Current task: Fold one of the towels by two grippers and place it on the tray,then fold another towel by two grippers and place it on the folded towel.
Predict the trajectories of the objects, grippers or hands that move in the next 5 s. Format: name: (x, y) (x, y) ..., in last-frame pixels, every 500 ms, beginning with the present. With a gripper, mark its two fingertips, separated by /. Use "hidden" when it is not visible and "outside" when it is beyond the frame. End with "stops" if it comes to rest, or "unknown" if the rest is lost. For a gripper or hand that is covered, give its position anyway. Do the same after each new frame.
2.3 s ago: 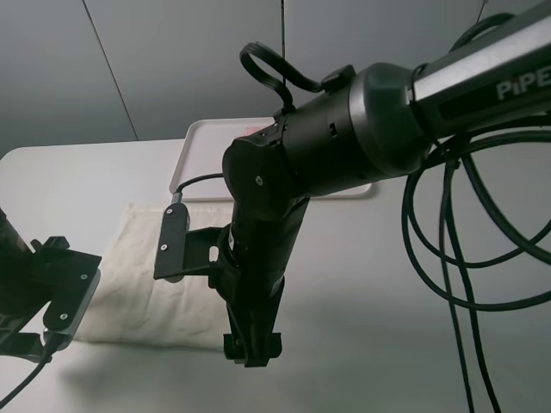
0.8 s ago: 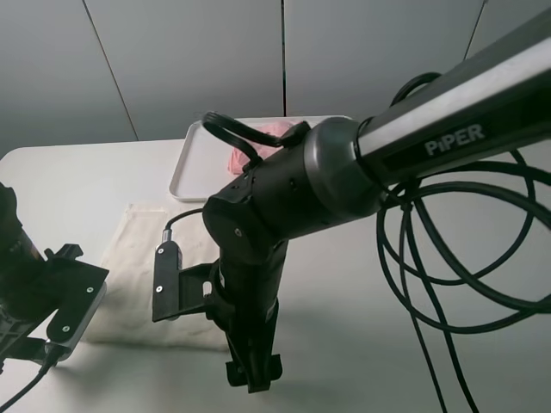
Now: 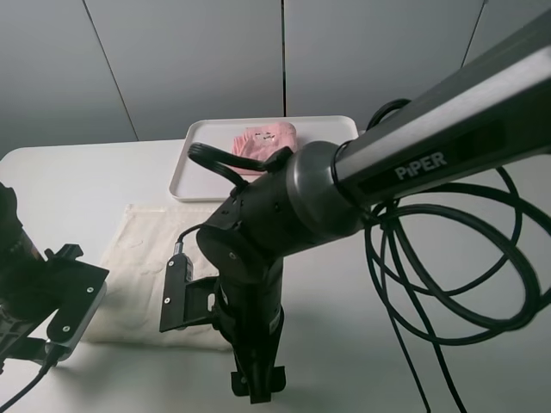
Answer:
cream towel: (183, 274) (184, 275) (184, 277) (185, 279) (187, 281) (185, 284) (186, 274) (190, 259) (194, 246) (197, 237) (198, 229)
left gripper: (59, 359)/(84, 295) (59, 359)/(84, 295) (59, 359)/(84, 295) (64, 351)/(84, 301) (72, 338)/(84, 310) (76, 324)/(79, 319) (86, 303)/(88, 299) (101, 266)/(102, 262) (111, 228)/(112, 224) (119, 209)/(120, 205) (124, 200)/(124, 195)
right gripper: (257, 382)/(257, 310) (252, 376)/(255, 317) (245, 364)/(249, 331) (241, 355)/(244, 340) (239, 348)/(241, 343) (235, 352)/(237, 347) (246, 326)/(248, 321) (258, 287)/(261, 282) (258, 262)/(261, 258) (260, 243)/(263, 240) (262, 234)/(265, 231)

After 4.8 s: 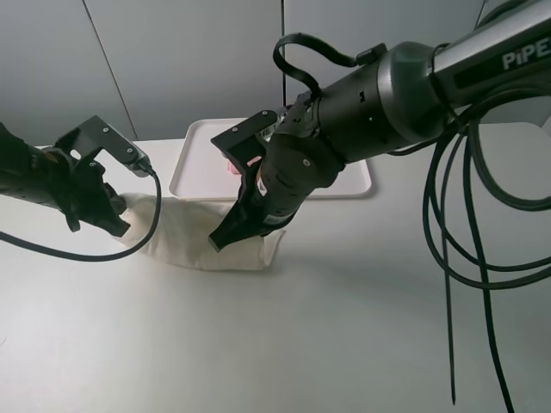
left gripper: (123, 206)/(123, 201) (126, 191)/(125, 186) (114, 203)/(128, 185) (103, 210)/(130, 213) (99, 216)/(132, 222) (97, 222)/(134, 230) (99, 225)/(135, 234) (99, 228)/(134, 238) stops
right gripper: (263, 236)/(266, 232) (261, 232)/(264, 229) (262, 225)/(322, 202) (259, 231)/(332, 202) (247, 243)/(313, 218) (238, 253)/(298, 232) (237, 257)/(296, 237) (230, 260)/(289, 244) (235, 258)/(287, 243) (244, 258)/(278, 247) (252, 253)/(266, 247)

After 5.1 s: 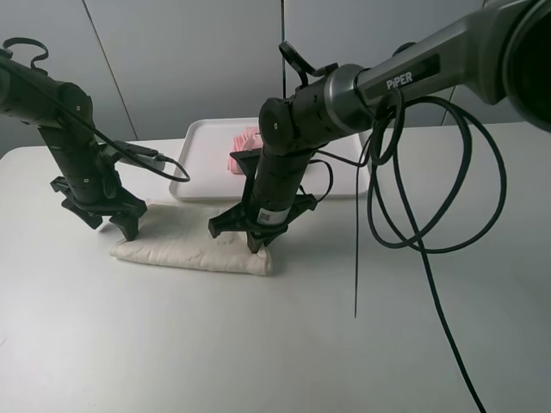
cream towel: (196, 238) (179, 233) (160, 233) (158, 234) (155, 235) (154, 236) (153, 235) (148, 233) (143, 231) stops
left gripper: (97, 229)/(132, 240) (97, 229)/(132, 240) (96, 228)/(131, 239) (96, 228)/(131, 239) (96, 228)/(131, 239) (95, 227)/(131, 238) (92, 193)/(130, 204) (90, 173)/(129, 184) (90, 167)/(129, 177) stops
right gripper: (254, 252)/(263, 247) (218, 222)/(226, 219) (174, 225)/(183, 224) (165, 227)/(173, 227) (155, 228)/(163, 230) (152, 229)/(160, 231) (152, 229)/(160, 231) (129, 219)/(146, 224) (98, 207)/(129, 216) (125, 212)/(165, 221) (154, 217)/(194, 226)

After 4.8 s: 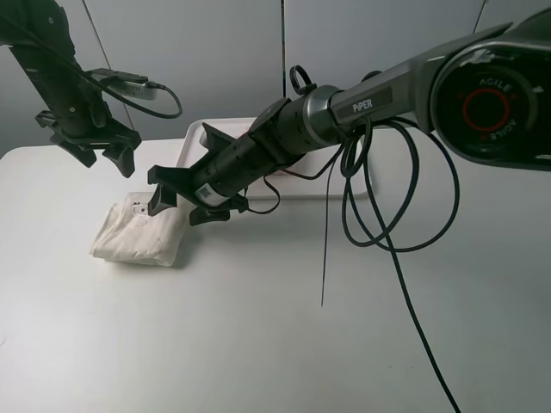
cream towel: (143, 231) (143, 231) (143, 231) (144, 231) (149, 225) (179, 182) (208, 144) (229, 120) (251, 132) (258, 137) (260, 138)
left gripper: (90, 167)/(129, 177) (90, 168)/(129, 178) (90, 168)/(130, 178) (90, 168)/(130, 178) (90, 168)/(130, 178) (90, 168)/(130, 179) (90, 168)/(130, 179) (90, 169)/(130, 180) (88, 171)/(129, 181) (87, 171)/(128, 183) (67, 175)/(113, 187)
right gripper: (151, 214)/(191, 224) (157, 219)/(197, 229) (151, 218)/(193, 230) (162, 227)/(180, 230) (168, 219)/(176, 217) (195, 171)/(203, 169) (225, 133)/(233, 132) (247, 111)/(255, 113) (267, 127)/(276, 131) (269, 119)/(302, 131) (304, 122)/(357, 130)

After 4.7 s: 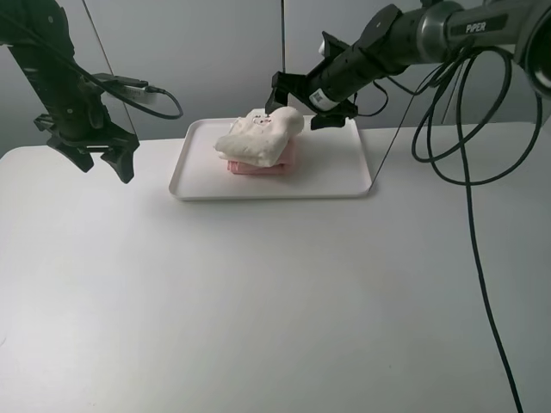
left gripper: (87, 171)/(127, 183) (56, 177)/(105, 188) (26, 182)/(83, 194) (1, 197)/(5, 203) outside outside outside outside outside outside outside
right gripper: (268, 113)/(312, 128) (325, 126)/(382, 132) (382, 140)/(453, 135) (506, 192)/(547, 192) outside outside outside outside outside outside outside

